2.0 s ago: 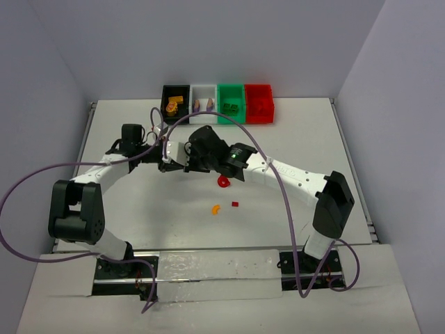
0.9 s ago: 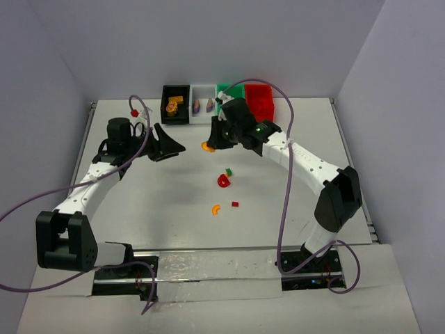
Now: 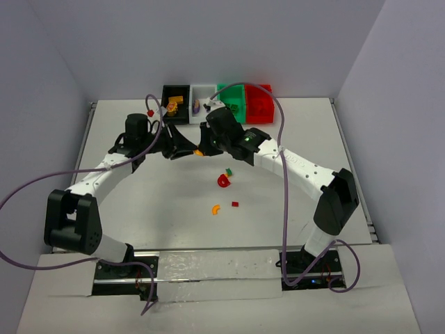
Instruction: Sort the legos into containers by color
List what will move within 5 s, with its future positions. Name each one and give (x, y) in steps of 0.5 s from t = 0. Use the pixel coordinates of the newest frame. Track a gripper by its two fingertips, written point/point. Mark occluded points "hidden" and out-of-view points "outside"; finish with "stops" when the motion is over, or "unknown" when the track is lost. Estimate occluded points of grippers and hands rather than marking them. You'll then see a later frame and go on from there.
large orange lego: (199, 151) (200, 152) (200, 151) (198, 152) (196, 151) (190, 148) (187, 154) (183, 137) (171, 123) (168, 109) (171, 103)
robot's left gripper: (193, 151)/(197, 147) (200, 147)/(200, 147) (198, 148)/(198, 148) (196, 149)/(196, 149) (194, 150)/(194, 150) (189, 139)/(189, 139) (183, 152)/(183, 152) (180, 134)/(180, 134) (167, 117)/(167, 117) (162, 108)/(162, 108) (166, 91)/(166, 91)
robot's right gripper: (200, 148)/(204, 147) (202, 147)/(205, 147) (203, 149)/(206, 149) (201, 149)/(204, 148) (197, 149)/(201, 147) (199, 135)/(203, 135) (203, 121)/(207, 120) (230, 107)/(233, 106) (227, 104)/(231, 103) (219, 106)/(237, 101) (224, 102)/(244, 96)

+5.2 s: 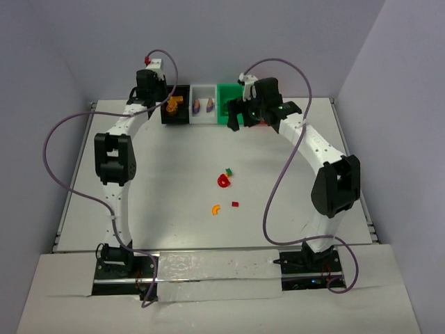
small green lego: (229, 171) (229, 171) (229, 171) (229, 171) (229, 171) (229, 158) (218, 133) (203, 127) (201, 132) (201, 135) (199, 138)
small orange lego: (227, 175) (227, 175) (227, 175) (227, 175) (228, 175) (227, 162) (215, 138) (200, 132) (200, 137) (200, 140) (198, 142)
robot's left gripper: (165, 92)/(168, 92) (157, 90)/(170, 91) (143, 94)/(159, 95) (148, 110)/(163, 110) (149, 111)/(164, 110) (150, 112)/(166, 112) (171, 136)/(182, 133) (195, 141)/(201, 140) (196, 141)/(200, 140) (200, 144)/(202, 143) (201, 145)/(201, 145)
robot's right gripper: (228, 126)/(247, 118) (228, 161)/(243, 154) (226, 173)/(236, 169) (225, 172)/(234, 168) (228, 173)/(233, 171) (230, 172)/(232, 170) (220, 124)/(223, 123) (203, 132)/(206, 131) (202, 136)/(205, 135) (202, 140)/(205, 138) (202, 142)/(205, 139)

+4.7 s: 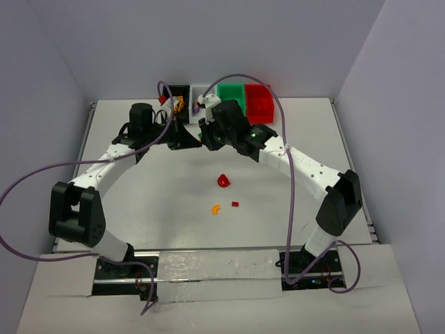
large orange lego: (173, 104) (173, 104) (173, 104) (178, 105) (181, 106) stops
small green lego: (201, 136) (200, 137) (210, 122) hidden hidden hidden (227, 113) stops
small orange lego: (200, 141) (197, 143) hidden (172, 93) (177, 105) (181, 116) stops
robot's left gripper: (201, 144)/(201, 144) (196, 147)/(196, 147) (182, 126)/(182, 126) (173, 95)/(173, 95) (164, 91)/(178, 91) (146, 86)/(165, 83) (140, 104)/(161, 104) (144, 116)/(164, 116) (145, 120)/(165, 120) stops
robot's right gripper: (202, 141)/(205, 139) (200, 143)/(203, 141) (207, 128)/(210, 126) (229, 114)/(232, 113) (229, 105)/(232, 104) (226, 103)/(228, 103) (223, 105)/(235, 104) (231, 131)/(239, 128) (215, 168)/(222, 163) (222, 181)/(228, 176) (225, 181)/(228, 179)

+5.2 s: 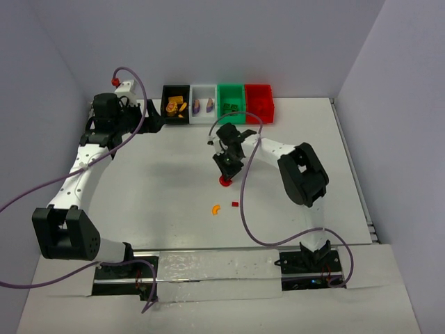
rounded red lego: (225, 180) (241, 131) (256, 86) (257, 97) (258, 104) (258, 104) hidden (258, 104) (258, 104) (258, 104) hidden
robot's left gripper: (144, 120)/(164, 121) (145, 121)/(165, 121) (144, 121)/(164, 120) (144, 120)/(164, 119) (144, 120)/(164, 119) (144, 120)/(164, 121) (146, 125)/(165, 127) (146, 125)/(165, 127) (146, 125)/(165, 127) (146, 127)/(165, 129) (162, 138)/(181, 141)
robot's right gripper: (225, 180)/(228, 179) (234, 145)/(236, 144) (258, 86)/(262, 86) (259, 90)/(262, 90) (255, 89)/(266, 88) (254, 108)/(262, 106) (225, 192)/(232, 177) (231, 211)/(236, 199) (233, 206)/(235, 202) (236, 145)/(237, 144) (254, 93)/(257, 92)

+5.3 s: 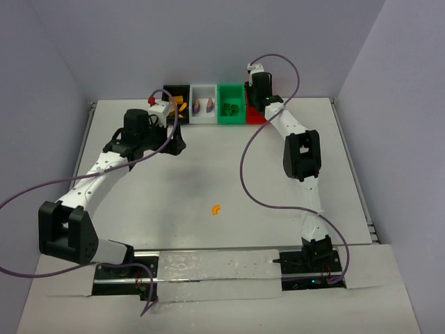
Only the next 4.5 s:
curved orange lego: (216, 209) (216, 209) (216, 209) hidden (216, 209) (216, 209) (179, 131) (170, 101) (173, 102) (173, 103)
robot's left gripper: (166, 140)/(185, 145) (176, 155)/(192, 164) (201, 203)/(211, 215) (209, 206)/(219, 216) (213, 206)/(220, 213) (215, 207)/(217, 209) (183, 138)/(185, 139) (168, 78)/(170, 78) (168, 89)/(173, 90) (153, 81)/(174, 84)
robot's right gripper: (251, 99)/(257, 98) (251, 98)/(262, 96) (268, 86)/(293, 86) (269, 97)/(292, 99) (268, 97)/(291, 99) (267, 97)/(290, 99) (265, 99)/(287, 101) (263, 106)/(285, 107) (262, 110)/(283, 111) (265, 111)/(287, 111)

